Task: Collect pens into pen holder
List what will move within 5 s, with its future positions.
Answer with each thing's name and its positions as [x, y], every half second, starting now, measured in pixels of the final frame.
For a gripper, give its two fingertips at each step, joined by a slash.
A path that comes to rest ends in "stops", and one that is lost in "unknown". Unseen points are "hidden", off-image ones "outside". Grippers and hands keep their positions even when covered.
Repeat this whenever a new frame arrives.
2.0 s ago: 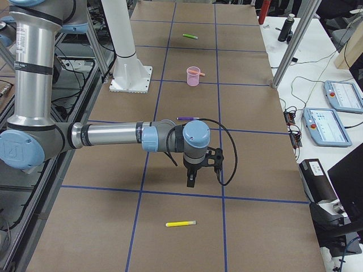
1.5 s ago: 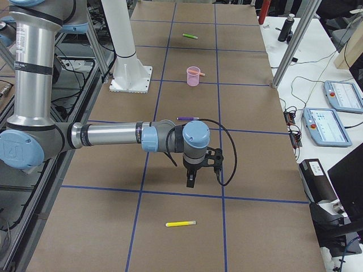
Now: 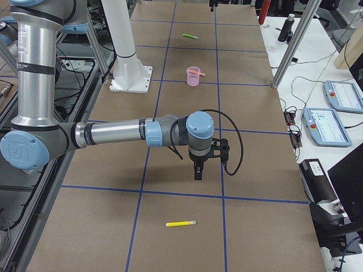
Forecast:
robot's left gripper: [216, 10]/[212, 14] [210, 20]/[207, 25] [203, 29]/[200, 34] [200, 33]/[197, 38] [197, 35]/[194, 40] [196, 37]/[194, 40] [195, 38]/[193, 41] [195, 38]/[193, 41] stops

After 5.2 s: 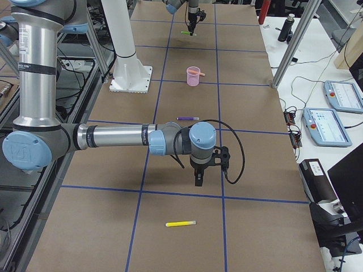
green highlighter pen: [189, 33] [200, 26] [211, 20] [222, 16] [225, 21] [225, 25] stops
robot's left gripper: [193, 37]/[192, 38] [203, 28]/[203, 28] [215, 20]/[214, 21] [227, 15]/[226, 15] [229, 21]/[229, 22] [229, 24]/[229, 25] stops
robot's right gripper: [199, 162]/[198, 182] [200, 165]/[199, 184] [200, 180]/[201, 200] [196, 191]/[197, 211] [190, 204]/[191, 225] [187, 210]/[189, 231] [186, 210]/[188, 231] [185, 213]/[188, 232] [186, 215]/[188, 230] [187, 218]/[188, 227] [186, 219]/[187, 227]

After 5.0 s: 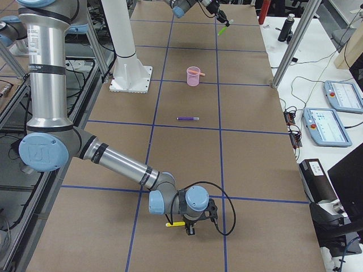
green highlighter pen: [225, 27] [225, 27] [225, 27] [219, 33] [212, 40] [206, 47] [202, 55] [199, 63] [197, 68] [195, 73] [194, 75]
yellow highlighter pen: [181, 224] [181, 224] [181, 224] [188, 215] [196, 204] [205, 193] [208, 190] [212, 186] [214, 182] [217, 178] [224, 162]
robot's left gripper: [229, 26]/[229, 27] [229, 26]/[229, 27] [229, 26]/[229, 27] [229, 27]/[228, 28] [223, 33]/[223, 34] [209, 45]/[209, 45] [205, 55]/[204, 56] [204, 60]/[204, 61] [204, 62]/[203, 64] [203, 64]/[202, 66] [201, 58]/[197, 64]
robot's right gripper: [186, 219]/[187, 227] [186, 219]/[187, 227] [186, 221]/[187, 225] [188, 219]/[189, 222] [199, 207]/[200, 211] [210, 191]/[211, 194] [215, 186]/[216, 190] [217, 183]/[218, 187] [219, 179]/[220, 182] [222, 176]/[223, 179] [230, 165]/[231, 169]

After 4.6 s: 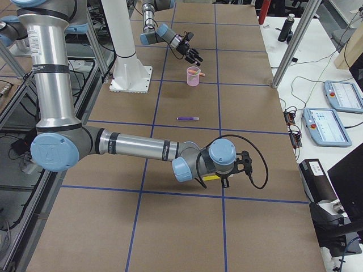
yellow highlighter pen: [218, 177] [226, 156] [234, 136] [238, 120] [238, 108] [238, 97] stops
robot's left gripper: [203, 63]/[201, 66] [200, 57]/[196, 62] [205, 52]/[201, 57] [208, 49]/[205, 54] [205, 55]/[203, 61] [206, 63]/[204, 69] [206, 67]/[204, 73] [205, 68]/[203, 73] [203, 70]/[201, 75] [202, 71]/[200, 76] [201, 72]/[199, 76]
robot's right gripper: [223, 174]/[224, 178] [234, 159]/[234, 162] [242, 133]/[243, 137] [245, 111]/[246, 114] [246, 98]/[247, 101] [242, 93]/[244, 95] stops

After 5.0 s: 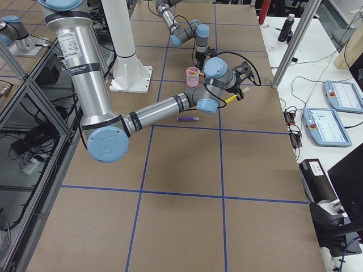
yellow highlighter pen: [237, 95] [237, 95] [237, 95] [237, 95] [237, 90] [237, 82] [229, 58] [218, 59] [208, 60] [200, 63] [197, 69]
orange highlighter pen: [196, 73] [197, 73] [197, 73] [197, 73] [204, 64] [210, 55] [221, 42] stops
robot's left gripper: [201, 72]/[199, 77] [200, 73]/[198, 77] [200, 74]/[199, 76] [199, 75]/[199, 76] [203, 70]/[203, 71] [213, 58]/[213, 59] [222, 47]/[221, 48] [225, 43]/[225, 44] stops
robot's right gripper: [240, 92]/[242, 94] [241, 92]/[242, 95] [241, 92]/[242, 95] [241, 91]/[242, 94] [241, 89]/[243, 92] [241, 79]/[242, 81] [232, 55]/[234, 58] [216, 49]/[218, 51] [205, 52]/[207, 54] [203, 59]/[204, 60] [201, 62]/[202, 64]

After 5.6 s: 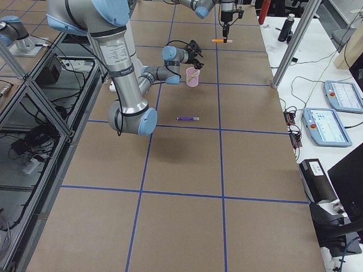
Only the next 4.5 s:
orange highlighter pen: [222, 41] [222, 40] [221, 39] [219, 41] [211, 48] [206, 54] [204, 60] [202, 65] [198, 67] [196, 69]
robot's left gripper: [226, 43]/[225, 44] [227, 40]/[227, 41] [228, 35]/[227, 36] [221, 42]/[221, 43] [214, 50]/[213, 50] [211, 53]/[210, 53] [207, 62]/[206, 62] [207, 65]/[206, 66] [206, 67]/[205, 68] [206, 64]/[203, 68]
robot's right gripper: [198, 57]/[203, 65] [201, 56]/[207, 68] [207, 73]/[209, 85] [208, 91]/[207, 102] [206, 102]/[204, 113] [202, 107]/[201, 117] [199, 109]/[199, 119] stops

